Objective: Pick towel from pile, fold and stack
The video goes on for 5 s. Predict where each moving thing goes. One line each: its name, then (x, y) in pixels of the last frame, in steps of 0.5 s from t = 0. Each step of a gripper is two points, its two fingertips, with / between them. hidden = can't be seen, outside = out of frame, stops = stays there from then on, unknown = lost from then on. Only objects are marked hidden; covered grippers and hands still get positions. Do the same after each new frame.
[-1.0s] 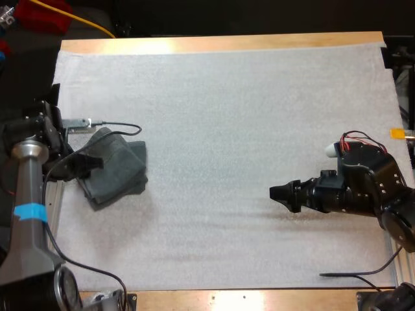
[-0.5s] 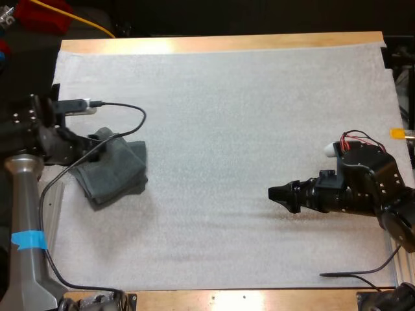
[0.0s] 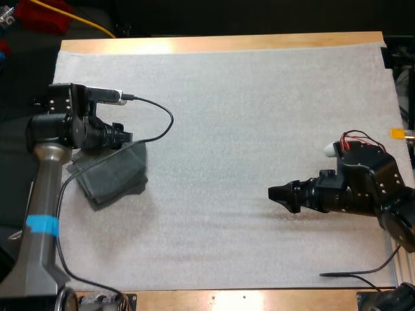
robot's left gripper: (90, 128)/(122, 125) (105, 145)/(133, 142) (110, 148)/(138, 145) (95, 135)/(126, 133) (99, 163)/(130, 160) (108, 183)/(137, 180) (103, 151)/(134, 148) (89, 127)/(123, 124) (84, 128)/(120, 127) (91, 141)/(129, 144) (64, 161)/(107, 164)
robot's right gripper: (271, 193)/(298, 176) (271, 193)/(299, 176) (271, 193)/(299, 176) (271, 193)/(299, 176) (271, 193)/(299, 176) (271, 194)/(299, 176) (271, 193)/(299, 176) (277, 174)/(308, 156) (336, 157)/(374, 149) (366, 158)/(409, 155) (377, 174)/outside

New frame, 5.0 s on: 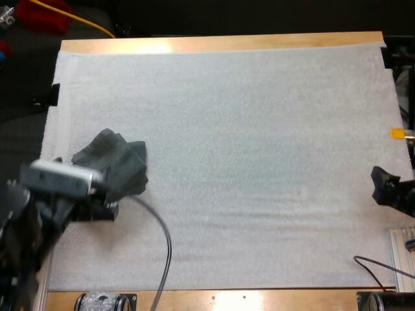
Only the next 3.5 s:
robot's left gripper: (64, 161)/(107, 164) (39, 233)/(87, 239) (30, 293)/(79, 300) (42, 297)/(89, 305) (75, 258)/(114, 264) (94, 227)/(129, 232) (94, 222)/(130, 227) (95, 219)/(130, 224)
robot's right gripper: (377, 174)/outside (386, 197)/outside (393, 225)/outside (384, 236)/outside (371, 223)/outside (362, 218)/(405, 209) (358, 223)/(400, 215) (358, 224)/(400, 216)

